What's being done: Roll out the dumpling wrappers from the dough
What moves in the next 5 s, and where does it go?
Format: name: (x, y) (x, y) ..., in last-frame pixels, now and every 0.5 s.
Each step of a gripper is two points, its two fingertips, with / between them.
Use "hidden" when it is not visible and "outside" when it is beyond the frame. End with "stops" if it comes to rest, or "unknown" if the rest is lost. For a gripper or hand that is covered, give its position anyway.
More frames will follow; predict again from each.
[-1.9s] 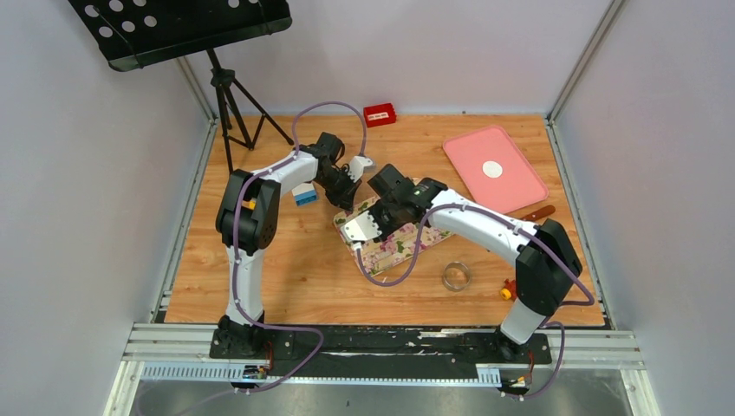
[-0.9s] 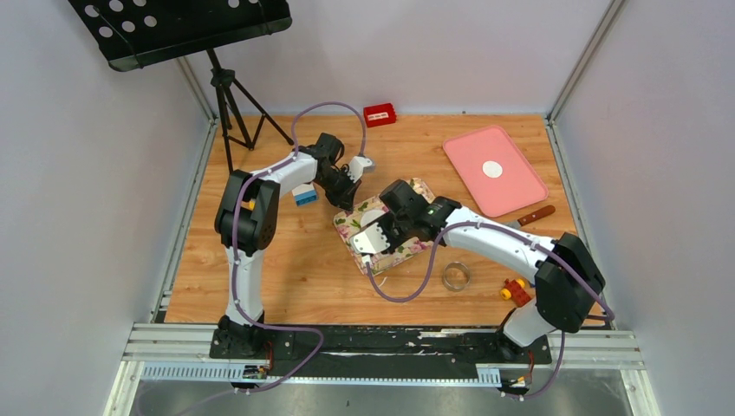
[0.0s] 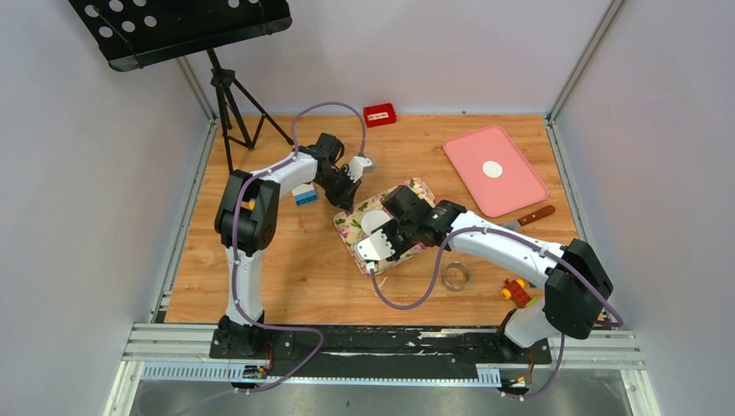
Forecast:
wooden dough roller: (380, 234) hidden hidden (370, 221) (374, 224) (377, 228) (381, 233) (384, 238) hidden hidden (377, 237)
robot's right gripper: (397, 240)/(393, 231) (401, 236)/(397, 227) (389, 219)/(386, 211) (387, 219)/(384, 211) (392, 228)/(388, 219) (395, 232)/(391, 224) (400, 239)/(396, 230) (408, 249)/(403, 240) (391, 217)/(388, 208) (385, 225)/(381, 216) (390, 238)/(386, 230)

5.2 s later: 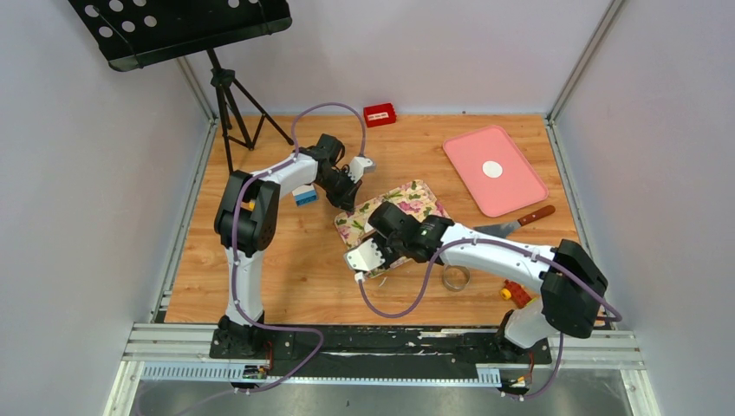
wooden dough roller: (377, 237) (380, 245) hidden hidden (375, 234) (378, 240) (382, 246) hidden hidden (381, 222) hidden
robot's right gripper: (392, 242)/(387, 233) (402, 250)/(397, 242) (391, 224)/(387, 215) (386, 226)/(383, 218) (390, 235)/(386, 227) (394, 241)/(389, 233) (403, 250)/(398, 241) (406, 228)/(403, 219) (400, 222)/(397, 213) (408, 235)/(405, 226) (412, 242)/(409, 233)

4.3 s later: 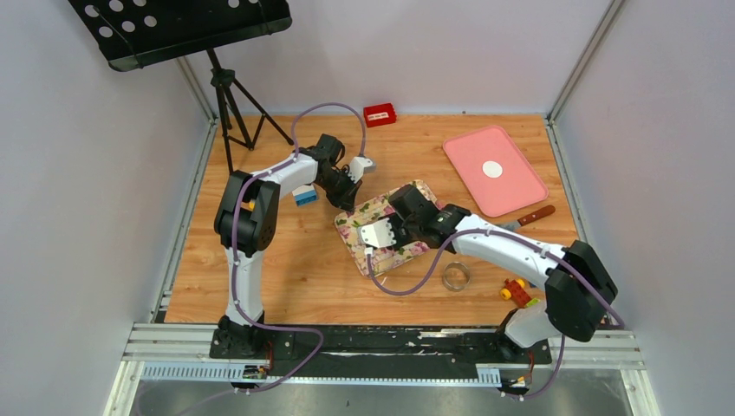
wooden dough roller: (381, 222) hidden hidden hidden hidden (378, 238) (382, 246) (385, 252) hidden hidden (383, 236)
robot's right gripper: (403, 228)/(401, 219) (409, 238)/(406, 229) (415, 246)/(412, 237) (398, 216)/(395, 207) (392, 230)/(388, 222) (395, 241)/(391, 233) (400, 247)/(396, 239) (409, 256)/(404, 248) (407, 239)/(403, 229) (401, 234)/(397, 225) (405, 243)/(401, 235)

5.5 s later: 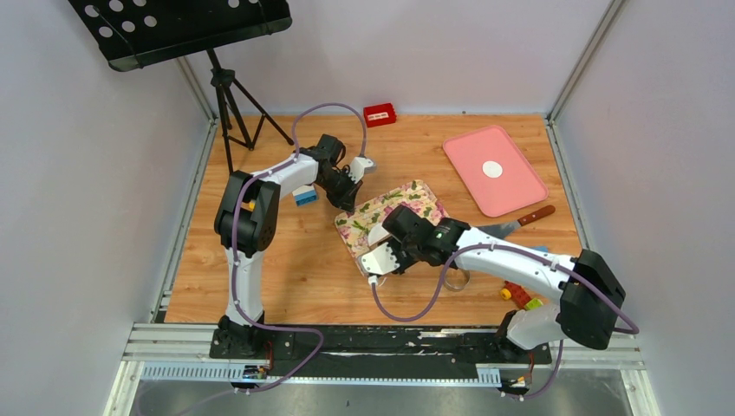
wooden dough roller: (385, 242) hidden hidden hidden hidden hidden hidden (376, 226) (377, 234) (379, 243) hidden
robot's right gripper: (409, 250)/(404, 242) (416, 258)/(411, 250) (417, 259)/(412, 250) (410, 244)/(405, 235) (405, 243)/(400, 235) (398, 237)/(394, 229) (389, 224)/(386, 215) (389, 213)/(387, 204) (400, 239)/(397, 230) (404, 248)/(400, 239) (411, 255)/(407, 247)

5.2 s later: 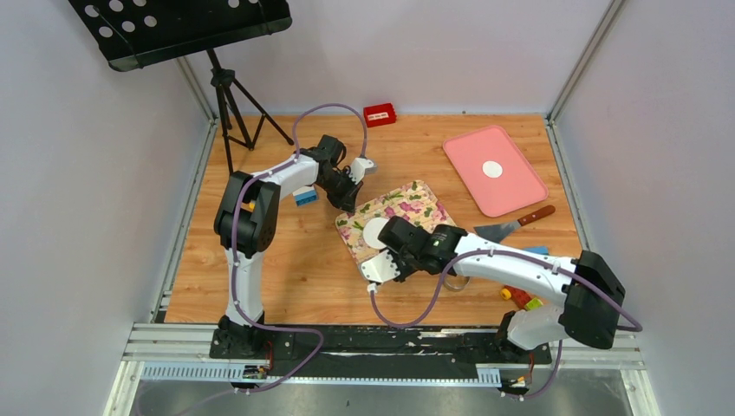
robot's right gripper: (413, 253)/(409, 244) (389, 224)/(386, 215) (394, 243)/(389, 235) (397, 251)/(392, 243) (401, 257)/(396, 248) (411, 261)/(405, 252) (403, 227)/(402, 218) (401, 232)/(399, 224) (406, 244)/(403, 235) (409, 250)/(406, 240) (415, 258)/(411, 249)

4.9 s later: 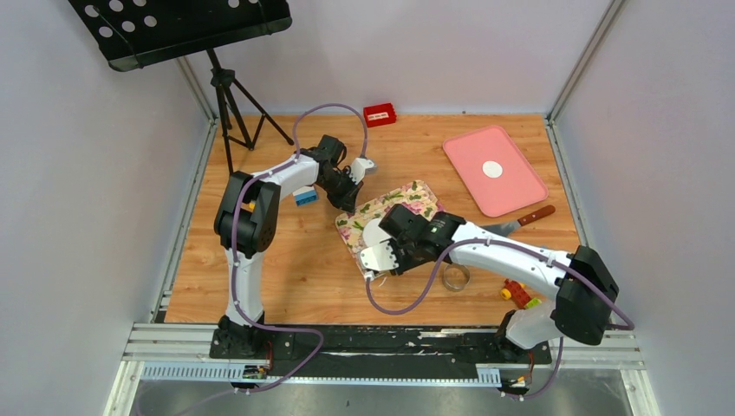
robot's left gripper: (354, 213)/(354, 213) (348, 202)/(360, 217) (347, 153)/(359, 181) (367, 201)/(365, 229) (371, 224)/(370, 230) stops
robot's right gripper: (413, 257)/(410, 247) (416, 244)/(414, 234) (411, 225)/(413, 216) (397, 232)/(398, 223) (396, 230)/(398, 222) (397, 230)/(399, 218) (392, 228)/(393, 215) (392, 230)/(393, 216) (393, 228)/(394, 219) (394, 234)/(395, 221) (395, 236)/(395, 220)

